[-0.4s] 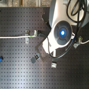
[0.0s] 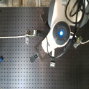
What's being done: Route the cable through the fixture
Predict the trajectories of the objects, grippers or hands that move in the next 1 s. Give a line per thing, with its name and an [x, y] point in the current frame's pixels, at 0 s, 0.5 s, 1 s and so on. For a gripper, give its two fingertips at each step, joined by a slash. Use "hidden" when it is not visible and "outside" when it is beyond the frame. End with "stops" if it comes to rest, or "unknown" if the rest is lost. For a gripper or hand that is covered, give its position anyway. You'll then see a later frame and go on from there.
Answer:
white cable: [47, 36] [46, 34] [46, 33]
robot's right gripper: [53, 38]/[54, 38] [50, 35]/[51, 34] [50, 31]/[50, 30]

